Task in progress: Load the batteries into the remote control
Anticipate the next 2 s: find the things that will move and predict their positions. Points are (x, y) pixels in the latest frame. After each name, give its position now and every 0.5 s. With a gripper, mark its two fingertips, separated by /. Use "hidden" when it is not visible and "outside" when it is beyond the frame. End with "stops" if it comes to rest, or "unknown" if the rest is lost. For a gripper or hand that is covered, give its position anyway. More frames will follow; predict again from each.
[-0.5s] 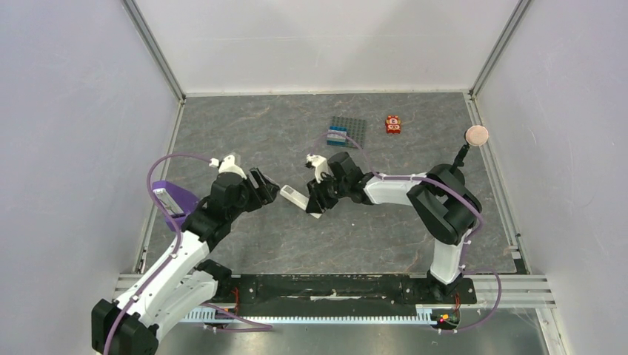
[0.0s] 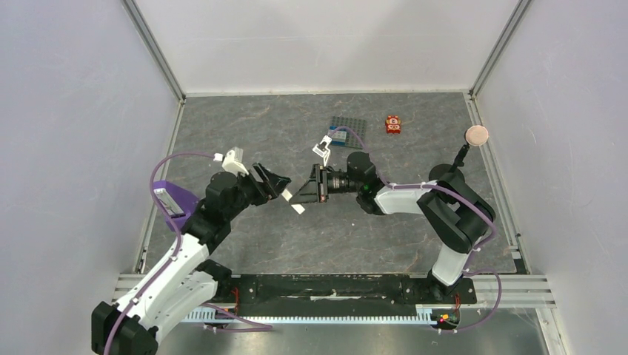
white remote control: (289, 197) (285, 191) (272, 198) (263, 209) (263, 211)
robot's left gripper: (274, 184)/(289, 179) (285, 173)/(290, 170) (266, 189)/(275, 183) (255, 202)/(265, 198) (247, 206)/(267, 199)
robot's right gripper: (290, 202)/(292, 201) (289, 197)/(288, 199) (292, 200)/(306, 201) (322, 194)/(346, 189) (341, 195)/(367, 189)

